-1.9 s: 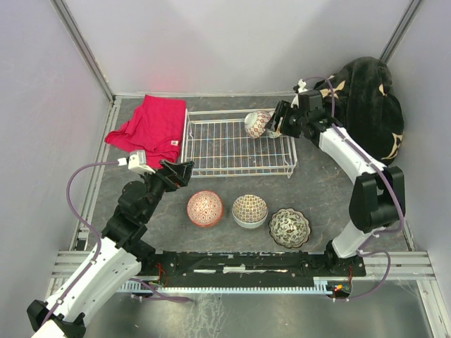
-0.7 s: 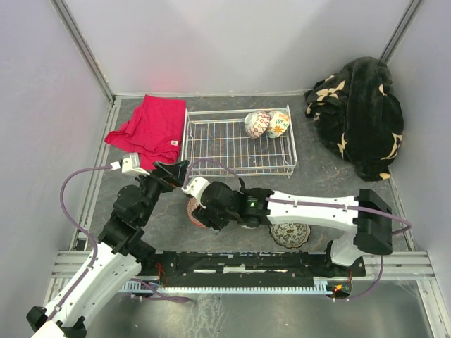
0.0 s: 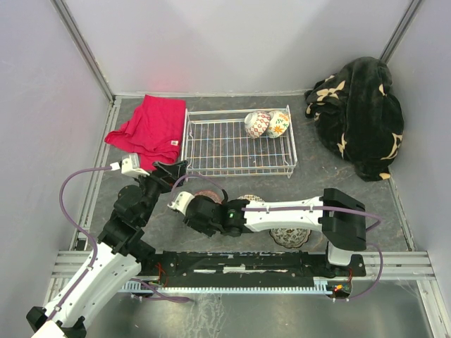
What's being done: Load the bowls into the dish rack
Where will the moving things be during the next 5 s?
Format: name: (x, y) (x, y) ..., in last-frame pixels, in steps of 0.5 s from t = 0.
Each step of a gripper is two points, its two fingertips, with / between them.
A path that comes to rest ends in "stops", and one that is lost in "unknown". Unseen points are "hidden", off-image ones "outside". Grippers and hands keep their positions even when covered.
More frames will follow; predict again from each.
white dotted bowl with red patterned interior: (205, 208) (205, 208) (206, 208) (207, 209) (208, 208) (213, 170) (219, 122) (221, 122) (224, 126) stops
robot's right gripper: (200, 227)/(204, 220) (200, 225)/(202, 222) (199, 223)/(199, 223) (198, 220)/(198, 220) (199, 218)/(199, 218) (207, 188)/(207, 188) (213, 115)/(213, 115) (222, 104)/(222, 104) (221, 115)/(221, 115) stops

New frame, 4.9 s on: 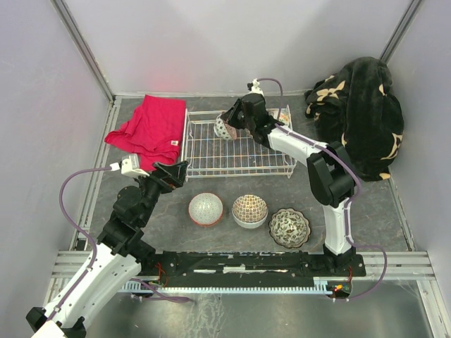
white dotted bowl with red patterned interior: (225, 127) (226, 126) (225, 126) (223, 127) (223, 127) (229, 127) (228, 130) (216, 138) (214, 140) (209, 137) (206, 136)
robot's right gripper: (223, 116)/(223, 116) (223, 115)/(223, 115) (220, 117)/(220, 117) (218, 118)/(218, 118) (223, 117)/(223, 117) (227, 119)/(227, 119) (224, 120)/(224, 120) (208, 131)/(208, 131) (205, 136)/(206, 136) (206, 139)/(207, 139) (202, 144)/(207, 142)

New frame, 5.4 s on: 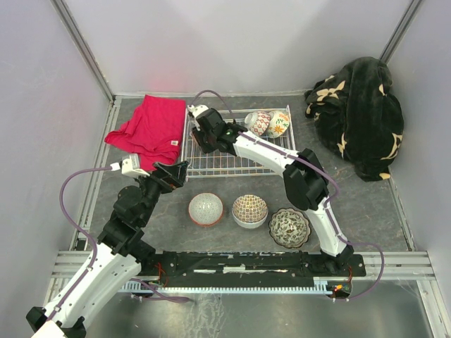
white dotted bowl with red patterned interior: (205, 137) (206, 138) (218, 133) (227, 124) (223, 123) (224, 123) (225, 123) (228, 124) (232, 124) (237, 125) (237, 125)
robot's right gripper: (202, 147)/(207, 144) (202, 143)/(202, 143) (209, 137)/(209, 137) (225, 121)/(225, 121) (223, 120)/(223, 120) (227, 119)/(227, 119) (230, 120)/(230, 120) (235, 121)/(235, 121) (240, 124)/(240, 124) (244, 133)/(244, 133) (245, 133)/(246, 134)

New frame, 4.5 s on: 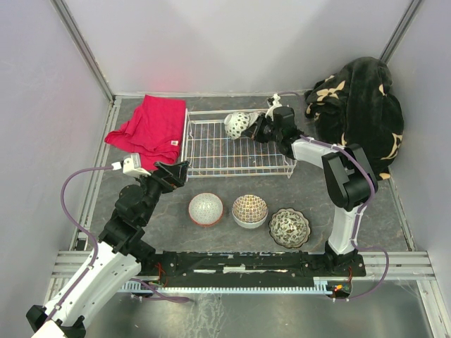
robot's left gripper: (170, 167)/(186, 161) (170, 167)/(186, 161) (169, 167)/(186, 161) (170, 167)/(187, 162) (172, 166)/(188, 162) (175, 169)/(192, 164) (176, 169)/(193, 165) (178, 169)/(194, 165) (184, 168)/(199, 163) (169, 163)/(183, 159) (171, 165)/(186, 160)
robot's right gripper: (244, 133)/(244, 133) (245, 133)/(246, 134) (245, 131)/(253, 133) (240, 152)/(256, 151) (247, 177)/(265, 173) (250, 179)/(268, 173) (249, 179)/(268, 174) (247, 182)/(266, 176) (236, 195)/(253, 187) (217, 218)/(228, 204) (210, 224)/(219, 209)

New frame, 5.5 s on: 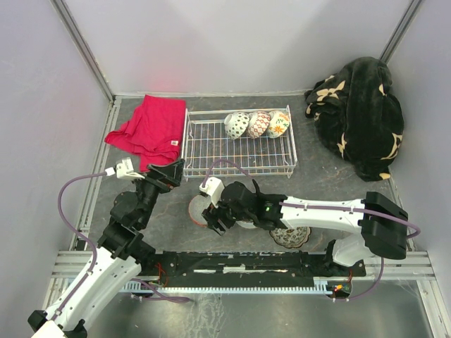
grey speckled bowl: (206, 209) (206, 209) (206, 209) (206, 209) (206, 209) (207, 210) (209, 213) (212, 211) (220, 199) (219, 150) (214, 121)
robot's left gripper: (167, 165)/(182, 159) (163, 165)/(178, 159) (160, 165)/(174, 159) stops
robot's right gripper: (208, 225)/(218, 209) (208, 225)/(218, 208) (204, 227)/(214, 209) (200, 231)/(209, 214) (199, 226)/(202, 219) (201, 224)/(202, 222) (200, 222)/(200, 222) (205, 224)/(205, 224) (214, 214)/(214, 214) (210, 156)/(210, 156) (207, 117)/(207, 117)

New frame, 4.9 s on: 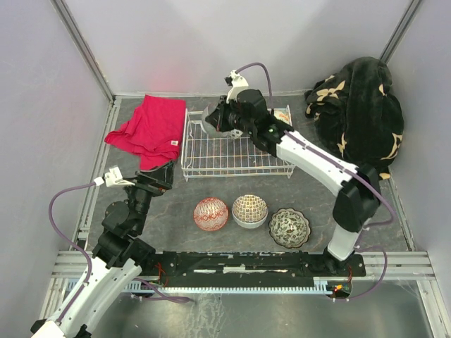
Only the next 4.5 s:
grey speckled bowl: (215, 121) (209, 123) (209, 123) (210, 126) (211, 127) (212, 126) (213, 127) (214, 129) stops
robot's right gripper: (207, 119)/(207, 119) (204, 119)/(204, 119) (204, 118)/(204, 118) (207, 122)/(207, 122) (208, 121)/(208, 121) (211, 120)/(211, 120) (213, 122)/(213, 122) (216, 124)/(216, 124) (218, 125)/(218, 125) (221, 127)/(221, 127)

